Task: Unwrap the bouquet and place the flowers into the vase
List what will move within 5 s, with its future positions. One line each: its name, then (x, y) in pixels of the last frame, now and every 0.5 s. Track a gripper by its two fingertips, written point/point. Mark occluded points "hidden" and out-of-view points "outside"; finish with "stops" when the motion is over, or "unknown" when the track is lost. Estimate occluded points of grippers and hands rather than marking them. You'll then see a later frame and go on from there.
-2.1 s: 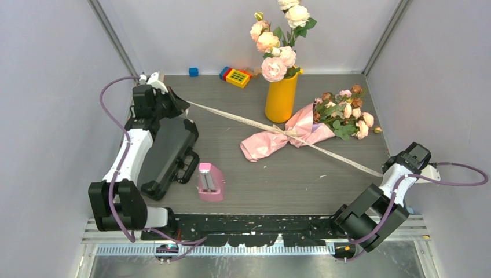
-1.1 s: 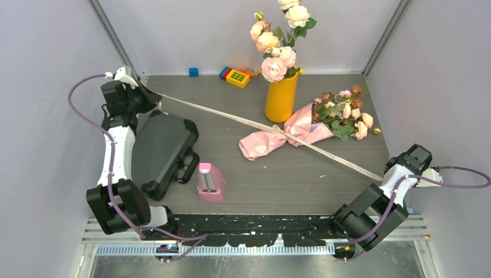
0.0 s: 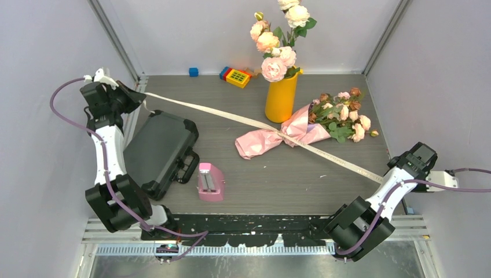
long beige ribbon: (271, 129) (272, 134) (272, 140) (272, 141) (272, 143) (272, 144) (272, 144) (274, 146) (275, 150) stops
robot's left gripper: (143, 95)/(144, 95) (138, 96)/(139, 95) (134, 98)/(142, 90) (166, 98)/(179, 92) (231, 113)/(245, 114) (249, 125)/(262, 127) (251, 128)/(261, 130) (254, 141)/(262, 143) (262, 158)/(270, 160) (267, 148)/(277, 151) (276, 149)/(284, 152)
robot's right gripper: (408, 190)/(408, 190) (421, 193)/(421, 193) (420, 184)/(420, 193) (395, 162)/(400, 181) (340, 137)/(352, 151) (292, 133)/(303, 139) (278, 124)/(286, 127) (280, 134)/(285, 136) (294, 150)/(297, 151) (303, 162)/(307, 164) (298, 154)/(304, 157)

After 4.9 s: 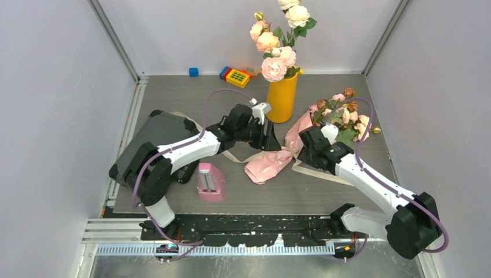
robot's left gripper: (272, 145)/(281, 148) (276, 153)/(285, 157) (273, 152)/(282, 157) (274, 147)/(283, 152) (274, 146)/(284, 152) (276, 149)/(280, 152) (277, 151)/(279, 152) stops
robot's right gripper: (302, 157)/(309, 160) (291, 152)/(295, 153) (290, 153)/(294, 154) (294, 154)/(297, 155) (294, 153)/(298, 154) (298, 153)/(298, 153) (302, 147)/(302, 147) (292, 150)/(296, 151) (289, 152)/(292, 152) stops

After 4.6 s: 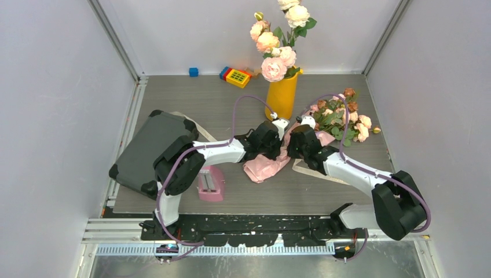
robot's left gripper: (279, 153)/(280, 153) (279, 153)/(280, 153) (278, 153)/(279, 153) (278, 153)/(278, 153) (278, 153)/(278, 153) (278, 153)/(278, 153) (278, 152)/(278, 152) (278, 152)/(279, 152) (279, 153)/(279, 154) (270, 148)/(271, 148) (272, 149)/(272, 149)
robot's right gripper: (288, 149)/(291, 149) (288, 149)/(289, 150) (296, 151)/(296, 151) (293, 153)/(295, 153) (289, 154)/(292, 154) (288, 152)/(292, 152) (294, 151)/(294, 151) (295, 154)/(295, 154) (297, 159)/(297, 159) (300, 164)/(301, 164) (284, 150)/(288, 151)

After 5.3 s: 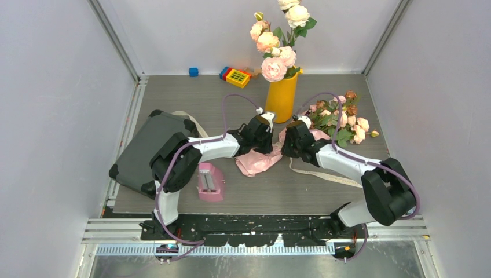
robot's left gripper: (272, 149)/(272, 149) (272, 149)/(272, 149) (273, 150)/(273, 151) (274, 152)/(275, 152) (275, 140)/(282, 141) (281, 152)/(286, 152) (281, 154)/(286, 153) (284, 153)/(284, 153) (278, 146)/(278, 146) (272, 141)/(273, 141) (266, 136)/(275, 135)
robot's right gripper: (282, 150)/(286, 151) (284, 150)/(285, 150) (288, 155)/(288, 155) (288, 159)/(288, 159) (287, 160)/(287, 160) (287, 161)/(287, 161) (286, 161)/(286, 161) (288, 162)/(288, 162) (291, 163)/(291, 163) stops

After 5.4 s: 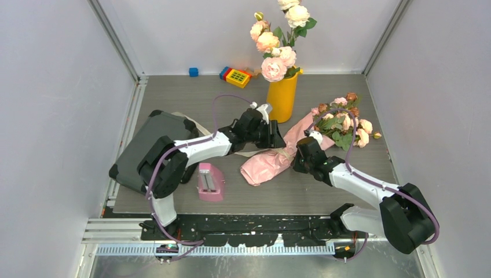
robot's left gripper: (275, 144)/(284, 144) (272, 150)/(282, 149) (275, 148)/(283, 147) (274, 141)/(274, 141) (266, 136)/(267, 136) (258, 135)/(265, 133) (265, 136)/(274, 134) (266, 142)/(276, 141) (270, 145)/(272, 144) (270, 142)/(270, 142) (256, 134)/(257, 134)
robot's right gripper: (293, 164)/(293, 164) (292, 164)/(292, 164) (292, 164)/(292, 164) (293, 164)/(293, 164) (298, 163)/(298, 163) (296, 163)/(304, 165) (292, 152)/(299, 153) (287, 152)/(294, 152) (290, 151)/(290, 152) (301, 154)/(301, 154) (312, 168)/(312, 168)

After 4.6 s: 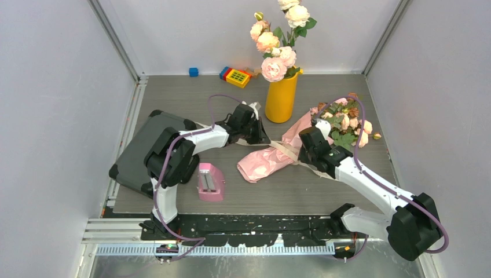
robot's left gripper: (269, 141)/(269, 141) (255, 134)/(255, 134) (248, 135)/(257, 133) (267, 133)/(279, 138) (276, 141)/(287, 150) (272, 146)/(283, 154) (277, 142)/(288, 151) (277, 144)/(286, 153) (278, 147)/(283, 151) (279, 141)/(280, 142) (266, 137)/(266, 137)
robot's right gripper: (303, 155)/(303, 155) (312, 169)/(312, 169) (314, 165)/(321, 169) (299, 152)/(313, 156) (288, 150)/(304, 154) (295, 147)/(312, 152) (298, 148)/(315, 153) (298, 149)/(314, 153) (298, 148)/(314, 153) (290, 152)/(306, 155) (287, 150)/(302, 153)

